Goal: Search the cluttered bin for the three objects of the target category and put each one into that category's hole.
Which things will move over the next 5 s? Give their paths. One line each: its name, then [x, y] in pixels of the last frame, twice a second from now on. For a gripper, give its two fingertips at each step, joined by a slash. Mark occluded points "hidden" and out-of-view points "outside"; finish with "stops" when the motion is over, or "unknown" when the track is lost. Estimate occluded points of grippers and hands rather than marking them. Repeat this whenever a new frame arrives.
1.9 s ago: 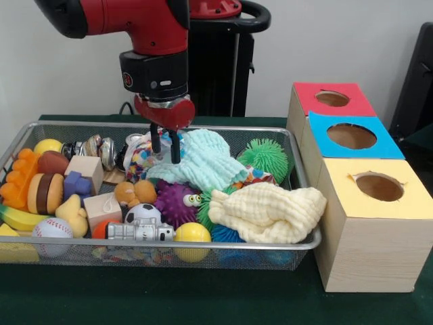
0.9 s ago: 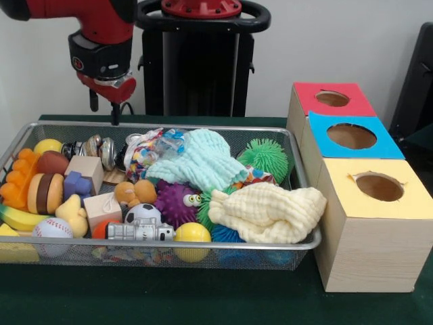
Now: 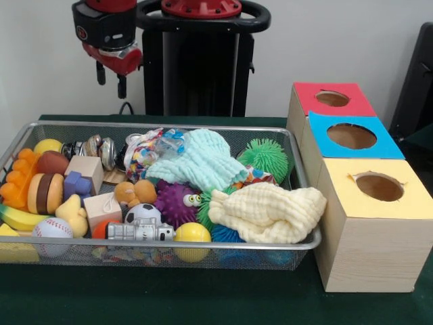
gripper: [108, 85]/[124, 94] [127, 84]/[143, 93] [137, 86]/[154, 93] [145, 91]/[163, 97] [159, 98]/[176, 103] [167, 105]/[185, 109] [167, 106]/[185, 110] [164, 111]/[182, 115] [169, 118]/[187, 121] [174, 120]/[192, 122] [173, 121]/[191, 124]

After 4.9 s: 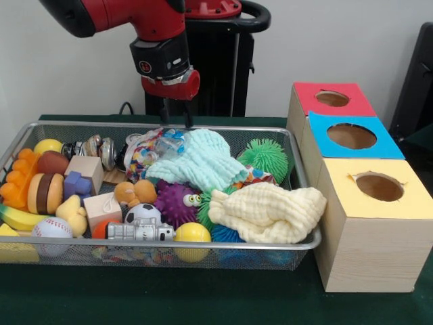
gripper: [174, 120]/[192, 123] [173, 122]/[191, 125] [173, 125]/[190, 128] [172, 127]/[189, 131] [172, 127]/[189, 131] [172, 128]/[189, 131] [172, 131]/[189, 135] [172, 134]/[189, 138] [172, 139]/[188, 142] [170, 138]/[186, 141] [165, 131]/[181, 135]

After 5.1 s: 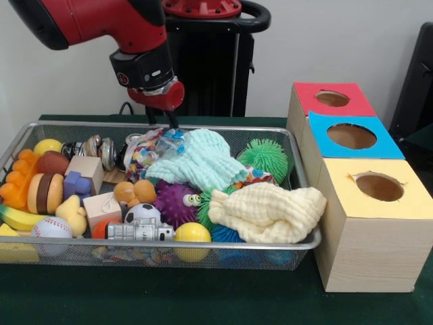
gripper: [163, 128]/[179, 132] [158, 122]/[174, 127] [153, 119]/[170, 123] [152, 116]/[169, 121] [155, 117]/[172, 121] [152, 114]/[169, 119] [145, 109]/[162, 115] [143, 107]/[160, 112] [162, 112]/[180, 116] [167, 113]/[185, 118] [166, 114]/[184, 118]

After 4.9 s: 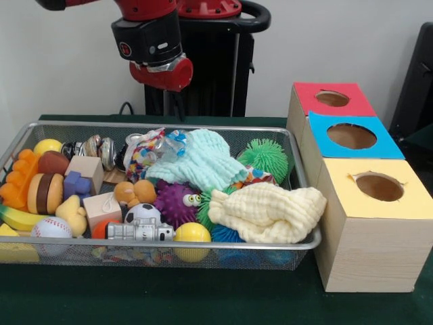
gripper: [166, 114]/[184, 118] [171, 116]/[188, 120] [173, 125]/[191, 129] [177, 133]/[195, 136] [176, 136]/[195, 139] [166, 149]/[185, 152] [157, 159]/[177, 163] [155, 161]/[175, 166] [150, 160]/[170, 165] [143, 157]/[163, 162] [142, 155]/[162, 160]

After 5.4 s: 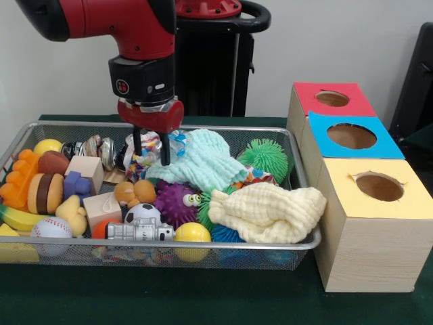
crushed clear plastic bottle with blue label: [170, 146] [171, 145] [171, 145] [171, 144] [172, 144] [174, 138] [175, 136] [173, 136] [169, 136] stops
gripper: [149, 157]/[168, 162] [153, 157]/[172, 162] [152, 156]/[171, 161] [151, 155]/[170, 161] [153, 155]/[172, 161] [161, 157]/[162, 158] [160, 157]/[160, 157] [159, 156]/[165, 157] [155, 153]/[173, 160] [156, 153]/[174, 159] [153, 147]/[171, 154]

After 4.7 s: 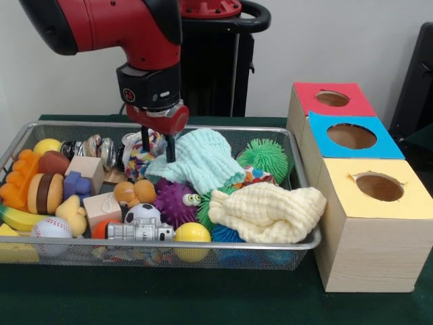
gripper: [156, 152]/[174, 158] [149, 143]/[167, 150] [146, 140]/[164, 148] [155, 143]/[173, 150] [154, 140]/[171, 148] [151, 135]/[168, 143] [151, 135]/[167, 143] [150, 134]/[165, 142] [150, 126]/[164, 135] [148, 119]/[163, 129] [147, 119]/[162, 129]

